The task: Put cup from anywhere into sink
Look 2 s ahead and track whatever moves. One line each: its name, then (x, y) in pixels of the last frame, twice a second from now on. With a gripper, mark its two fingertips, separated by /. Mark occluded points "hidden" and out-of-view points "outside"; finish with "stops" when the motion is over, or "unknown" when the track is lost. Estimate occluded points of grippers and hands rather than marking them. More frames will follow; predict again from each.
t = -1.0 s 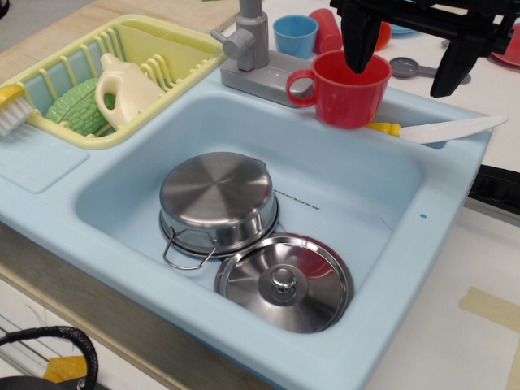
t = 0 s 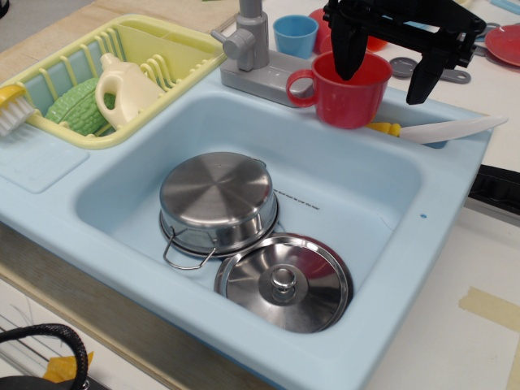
red plastic cup with handle: (344, 89) (341, 89) (336, 90) (325, 111) (298, 144)
black robot gripper: (344, 79)/(415, 103) (346, 89)/(395, 106) (359, 107)/(377, 117) (352, 130)/(374, 139) (326, 161)/(357, 170)

